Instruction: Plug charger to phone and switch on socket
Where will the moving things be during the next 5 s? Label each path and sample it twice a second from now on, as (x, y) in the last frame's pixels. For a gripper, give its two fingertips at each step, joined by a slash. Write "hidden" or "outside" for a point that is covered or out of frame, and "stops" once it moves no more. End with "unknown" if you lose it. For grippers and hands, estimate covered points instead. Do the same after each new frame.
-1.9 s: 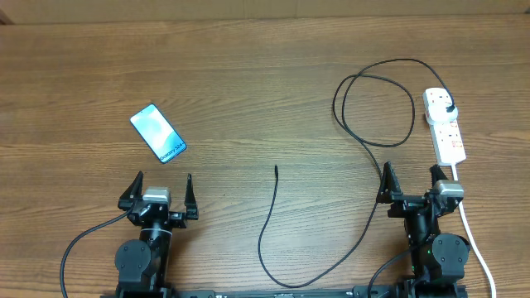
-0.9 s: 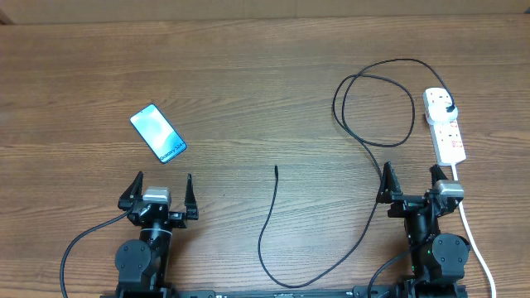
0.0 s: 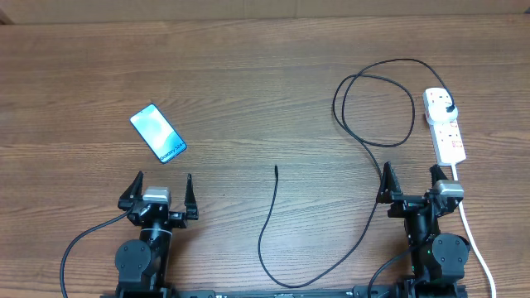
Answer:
robot's left gripper: (143, 173)/(189, 176) (143, 173)/(189, 176) (143, 173)/(189, 176) (143, 177)/(188, 178) (125, 174)/(176, 174) (114, 145)/(168, 142) (138, 135)/(186, 131) (165, 143)/(205, 137) (145, 134)/(185, 122) (141, 126)/(180, 112) (133, 127)/(170, 110)

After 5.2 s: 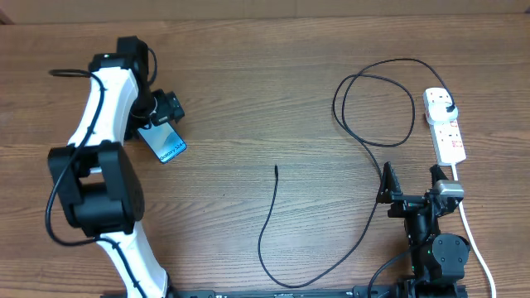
robot's left gripper: (141, 138)/(176, 121) (143, 135)/(177, 118) (145, 140)/(177, 120) (144, 140)/(175, 120) (141, 139)/(172, 118) (142, 138)/(173, 117) (142, 141)/(173, 120) (142, 148)/(173, 128) (142, 148)/(173, 128) (143, 153)/(174, 133) (141, 155)/(171, 133)

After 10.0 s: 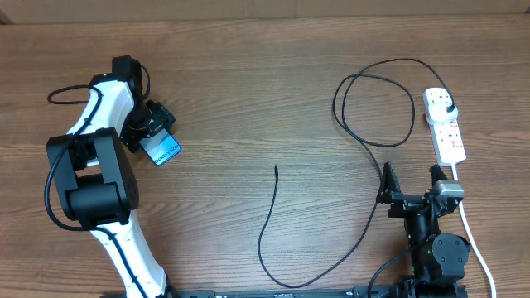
smartphone with blue screen: (153, 137) (153, 137) (153, 137) (153, 137) (153, 137) (153, 136) (154, 131) (160, 107) (182, 95) (199, 88) (206, 84)
robot's left gripper: (143, 148)/(166, 129) (143, 148)/(166, 129) (144, 148)/(165, 130) (144, 148)/(165, 130) (144, 148)/(165, 130) (144, 148)/(165, 131) (145, 142)/(165, 125) (151, 117)/(170, 97) (179, 106)/(193, 83) (199, 101)/(205, 73) (206, 97)/(208, 67)

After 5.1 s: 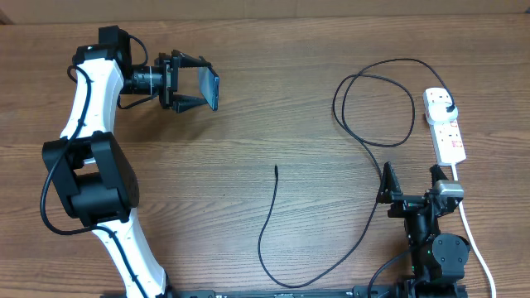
smartphone with blue screen: (208, 84) (210, 84) (211, 89) (211, 89) (211, 89) (211, 89) (211, 90) (214, 93) (227, 106) (240, 118) (253, 122)
robot's left gripper: (208, 96)/(209, 65) (211, 96)/(209, 63) (212, 103)/(210, 71) (211, 104)/(210, 72) (211, 104)/(210, 72) (212, 104)/(211, 72) (212, 104)/(211, 72) (211, 106)/(211, 75) (218, 122)/(225, 92) (239, 134)/(253, 108) (251, 137)/(268, 112)

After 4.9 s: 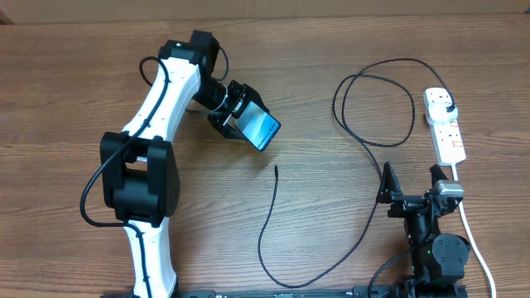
smartphone with blue screen: (252, 122) (255, 121) (256, 118) (256, 118) (256, 118) (259, 120) (274, 127) (288, 133) (297, 136) (301, 138) (303, 140)
robot's left gripper: (250, 136)/(266, 112) (253, 135)/(270, 110) (254, 133)/(270, 108) (254, 133)/(270, 108) (254, 133)/(270, 108) (255, 133)/(270, 108) (269, 139)/(282, 113) (288, 145)/(300, 119) (297, 150)/(308, 124) (302, 152)/(313, 126) (306, 154)/(317, 127)
robot's right gripper: (387, 165)/(430, 166) (383, 165)/(426, 161) (397, 166)/(446, 163) (398, 138)/(447, 134) (342, 115)/(366, 118) (328, 110)/(346, 130) (306, 120)/(326, 136) (308, 124)/(332, 141) (308, 132)/(334, 148) (304, 138)/(329, 149) (312, 141)/(323, 146)

